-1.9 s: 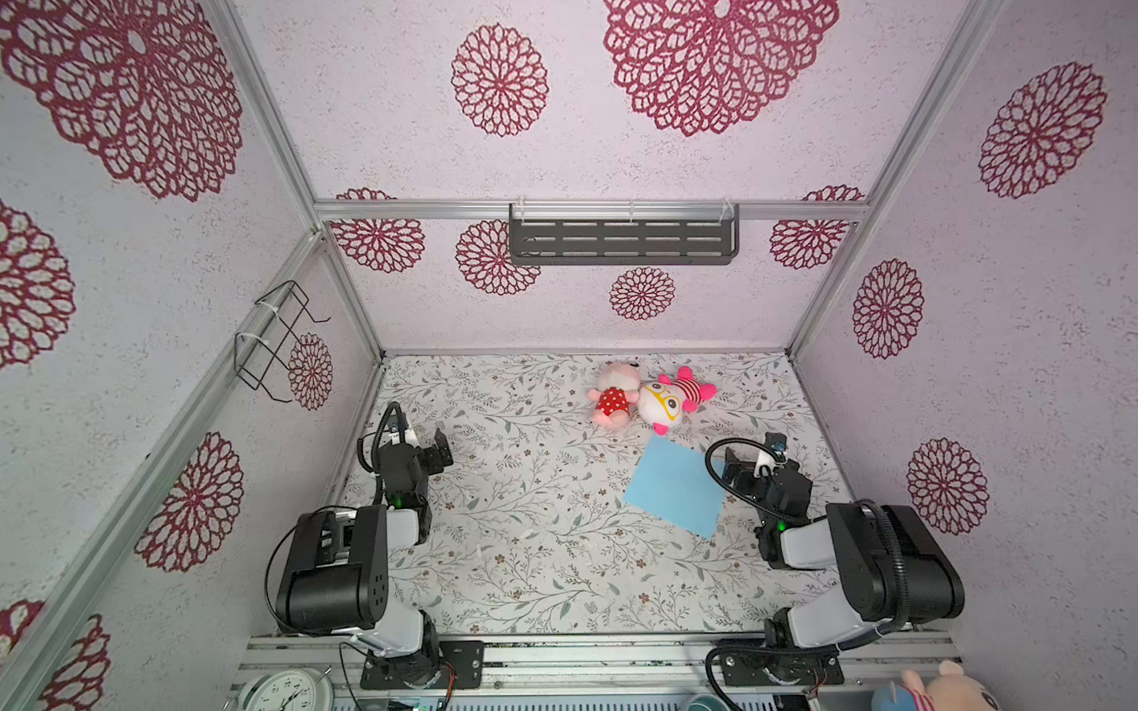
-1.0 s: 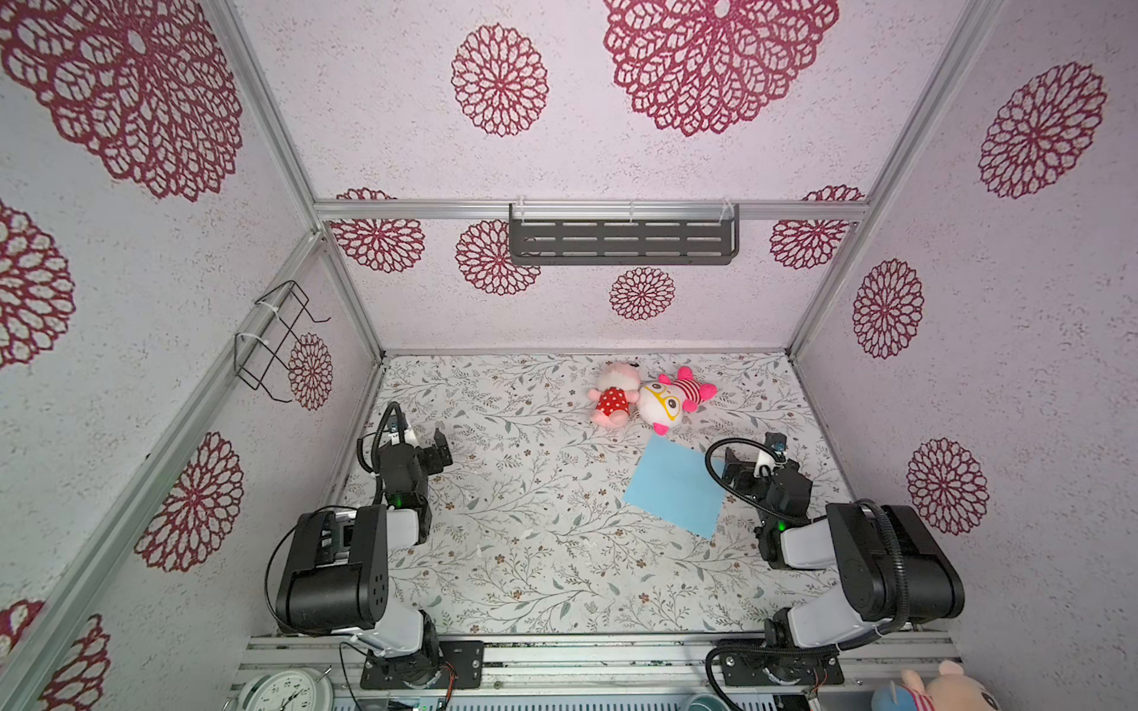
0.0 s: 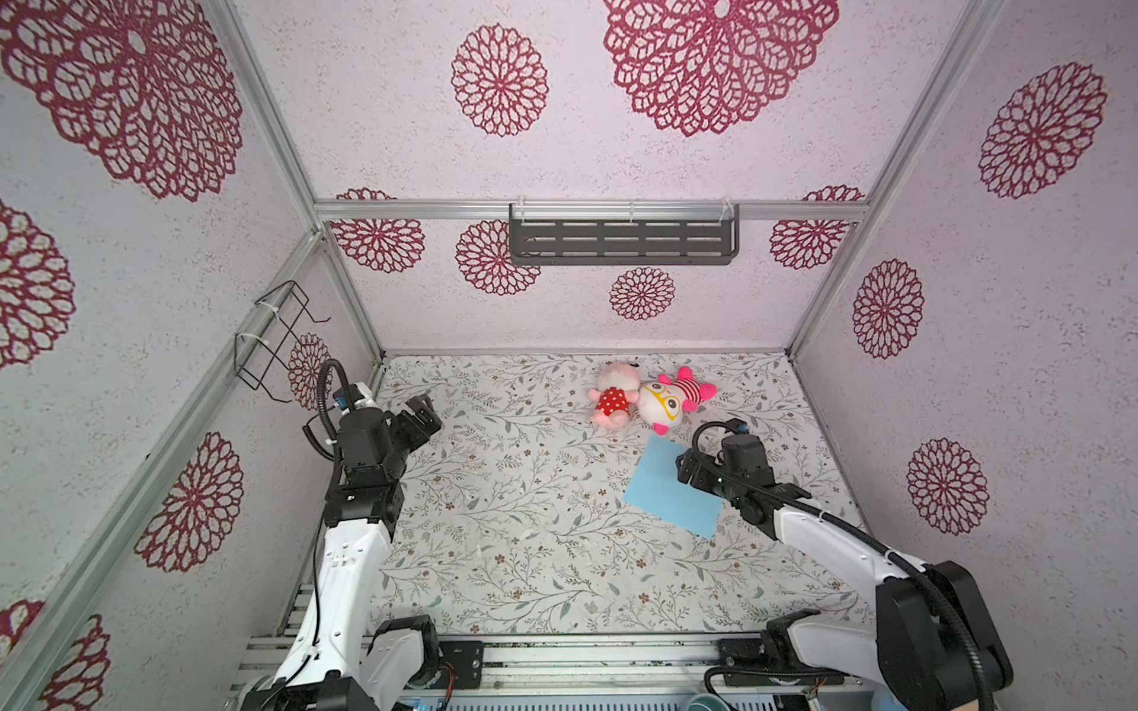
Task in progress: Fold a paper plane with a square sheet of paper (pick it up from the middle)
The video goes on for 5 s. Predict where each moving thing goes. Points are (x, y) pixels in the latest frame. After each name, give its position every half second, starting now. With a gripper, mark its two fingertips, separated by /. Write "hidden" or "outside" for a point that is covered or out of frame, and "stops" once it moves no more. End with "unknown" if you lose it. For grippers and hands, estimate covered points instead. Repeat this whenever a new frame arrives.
light blue paper sheet: (677, 485) (677, 487) (643, 500) (615, 510) (610, 512) (610, 512) (604, 506) (599, 506) (602, 481) (603, 483) (600, 494)
robot's left gripper: (389, 423)/(425, 397) (406, 427)/(441, 403) (415, 432)/(448, 408) (455, 444)/(485, 419) (563, 501)/(594, 483) (582, 507)/(612, 491) (582, 507)/(612, 492) (585, 506)/(602, 497) (589, 476)/(596, 471) (591, 479)/(597, 474) (583, 491)/(595, 483)
robot's right gripper: (678, 460)/(713, 473) (650, 461)/(677, 471) (612, 483)/(639, 487) (581, 490)/(608, 492) (630, 504)/(650, 510) (632, 509)/(650, 514) (620, 503)/(634, 509) (606, 504)/(619, 509) (620, 484)/(636, 491) (612, 480)/(621, 485) (612, 486)/(612, 486)

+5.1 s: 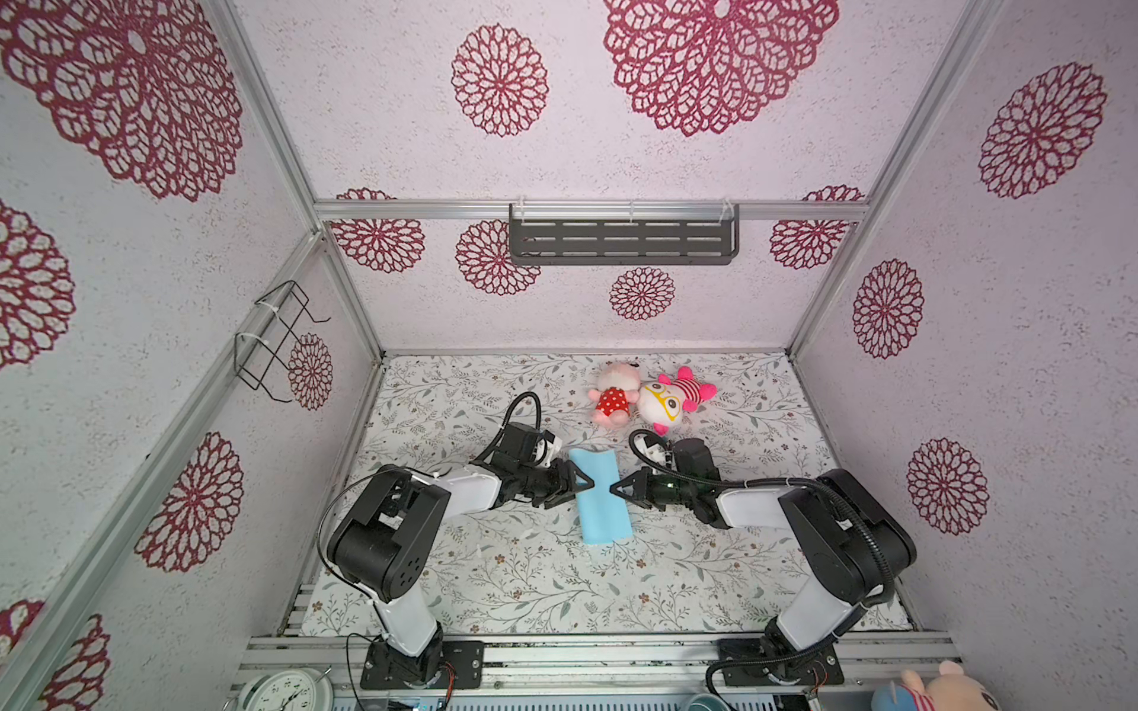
robot's left gripper: (578, 493)/(592, 483) (546, 498)/(569, 484) (554, 503)/(570, 492) stops
robot's right gripper: (610, 489)/(611, 490) (592, 489)/(593, 489) (586, 490)/(588, 491) (592, 481)/(600, 484) (600, 478)/(612, 483) (613, 468)/(638, 476) (630, 464)/(655, 475) (627, 466)/(651, 476) (615, 472)/(636, 480) (586, 486)/(592, 487) (588, 496)/(592, 497)

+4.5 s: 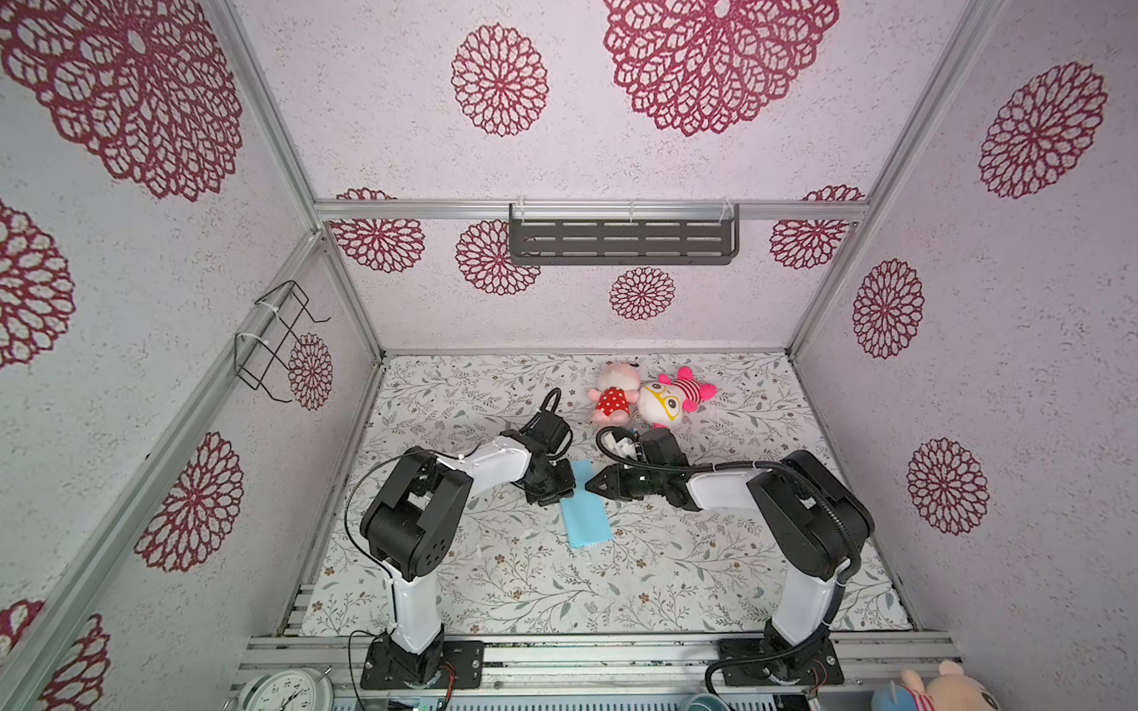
robot's left gripper: (557, 506)/(570, 501) (557, 506)/(570, 501) (556, 492)/(574, 483) (578, 499)/(582, 496) (566, 505)/(568, 505) (558, 503)/(558, 502) (559, 497)/(559, 497) (558, 488)/(559, 488) (554, 482)/(555, 482) (549, 472)/(550, 472) (549, 474)/(549, 474)

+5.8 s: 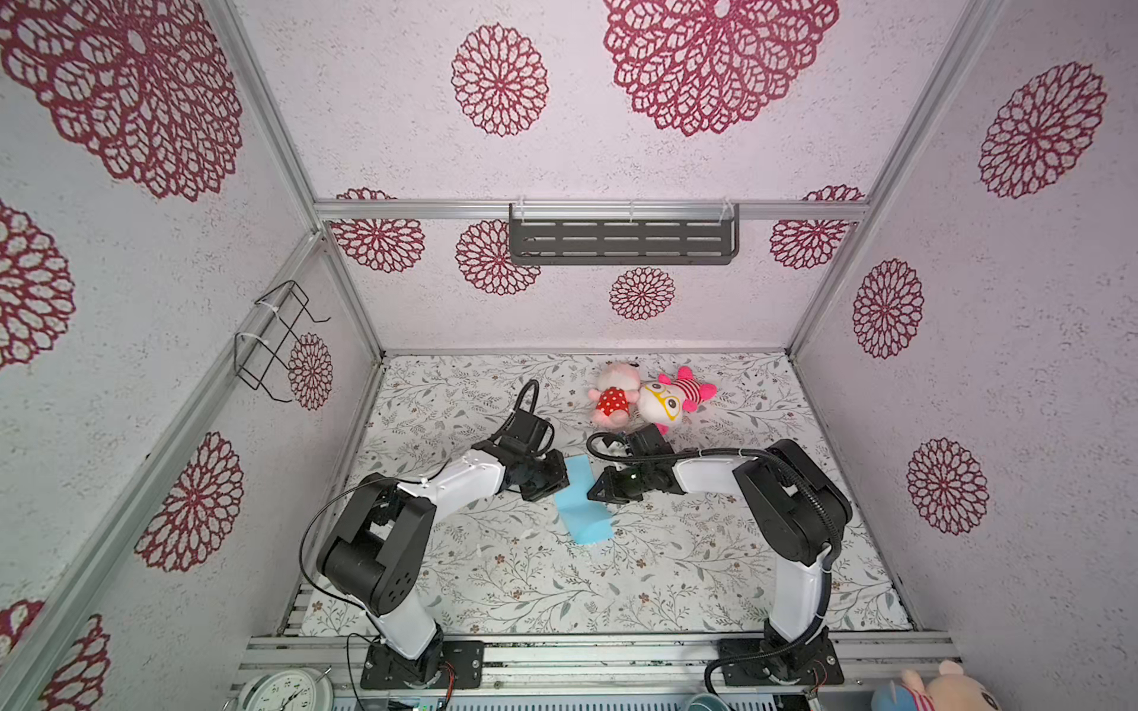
light blue paper sheet: (581, 499) (583, 499) (583, 499) (583, 499) (583, 499) (583, 499) (585, 498) (595, 491) (608, 483) stops
robot's left gripper: (567, 482)/(568, 482) (565, 515)/(566, 515) (563, 518)/(564, 518) (570, 530)/(570, 530) (572, 527)/(572, 527) (572, 539)/(572, 539) (550, 539)/(556, 536) (565, 528)/(579, 519) (604, 519)/(619, 511) (580, 480)/(585, 477) (581, 481)/(583, 480)
robot's right gripper: (590, 499)/(594, 499) (591, 499)/(594, 499) (591, 499)/(594, 499) (591, 499)/(594, 499) (591, 499)/(594, 499) (591, 499)/(594, 499) (590, 496)/(594, 496) (591, 473)/(600, 473) (624, 472)/(634, 473) (606, 479)/(611, 480) (592, 496)/(595, 496)

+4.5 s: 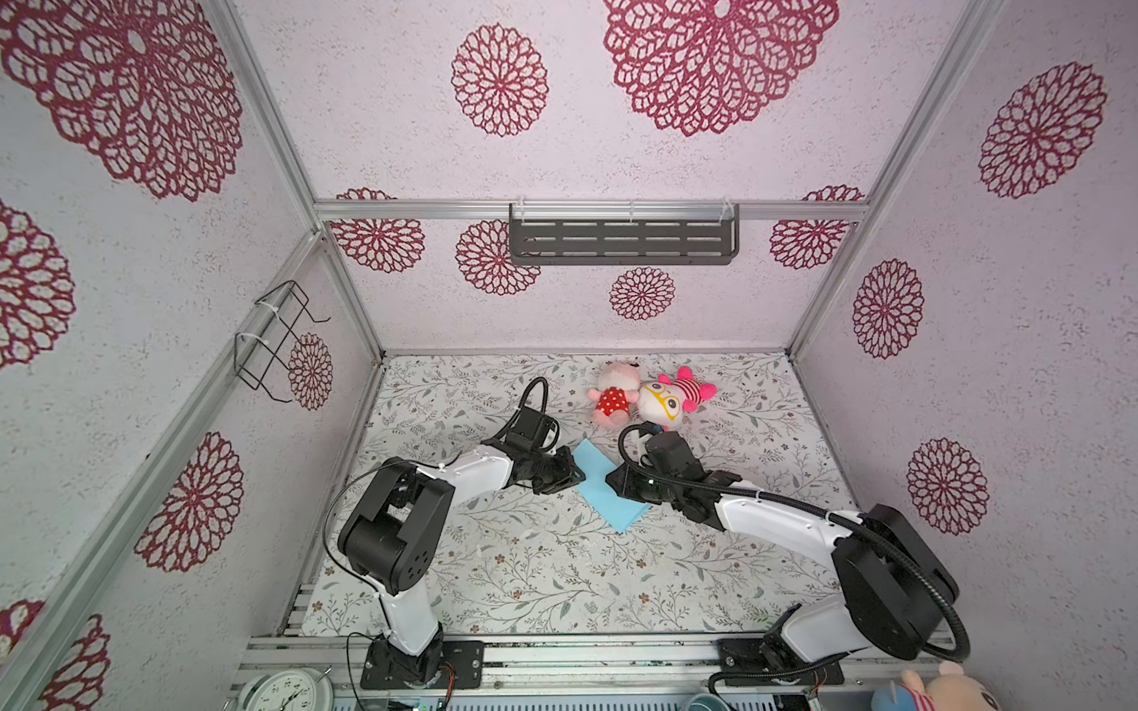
robot's left gripper: (580, 480)/(585, 477) (581, 481)/(583, 480) (579, 485)/(580, 484) (579, 485)/(579, 485) (578, 484)/(578, 484) (578, 484)/(578, 484) (577, 479)/(578, 478) (574, 478)/(575, 478) (565, 474)/(566, 474) (546, 455)/(547, 455) (523, 449)/(545, 441)
robot's right gripper: (606, 479)/(611, 480) (592, 496)/(595, 496) (590, 501)/(592, 502) (593, 506)/(595, 506) (603, 517)/(605, 518) (614, 533)/(617, 534) (607, 500)/(613, 502) (606, 509)/(611, 510) (607, 509)/(612, 510) (607, 504)/(615, 506) (630, 480)/(648, 485)

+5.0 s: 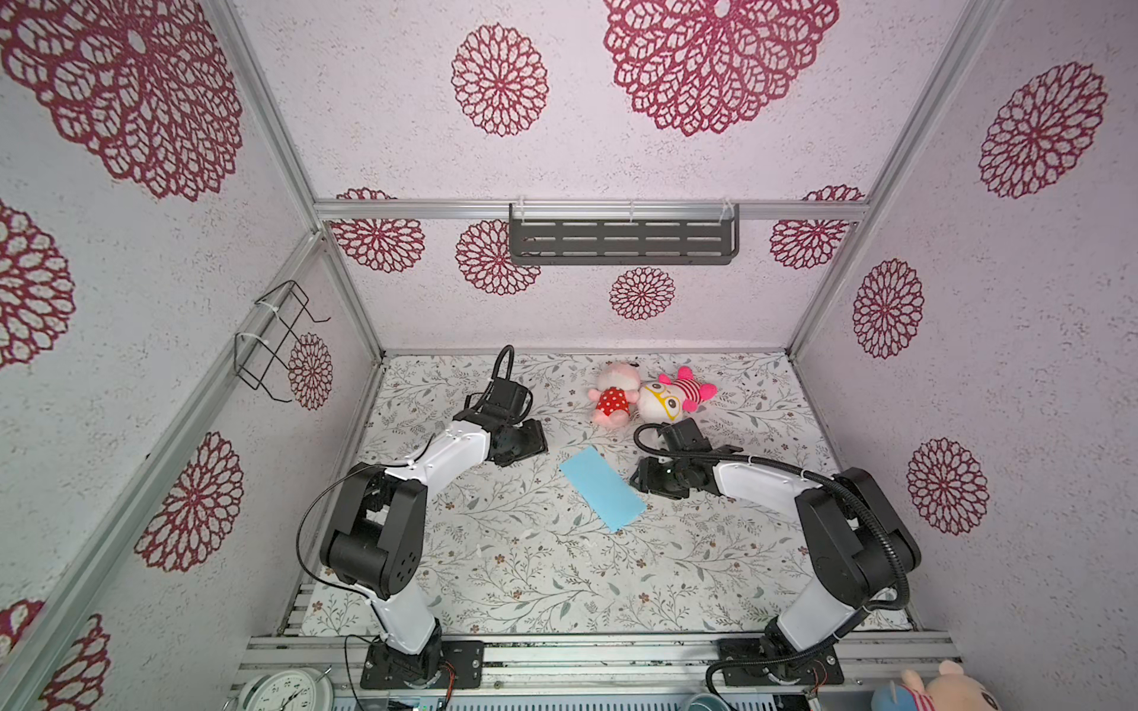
robot's left gripper: (522, 452)/(545, 443) (517, 458)/(553, 442) (558, 467)/(582, 451) (572, 484)/(587, 473) stops
robot's right gripper: (630, 483)/(649, 487) (621, 507)/(638, 511) (615, 507)/(633, 516) (615, 507)/(633, 517) (612, 514)/(626, 525) (611, 512)/(621, 520) (603, 505)/(611, 513) (601, 497)/(609, 505) (604, 501)/(611, 507) (616, 510)/(617, 511) (599, 498)/(600, 499)

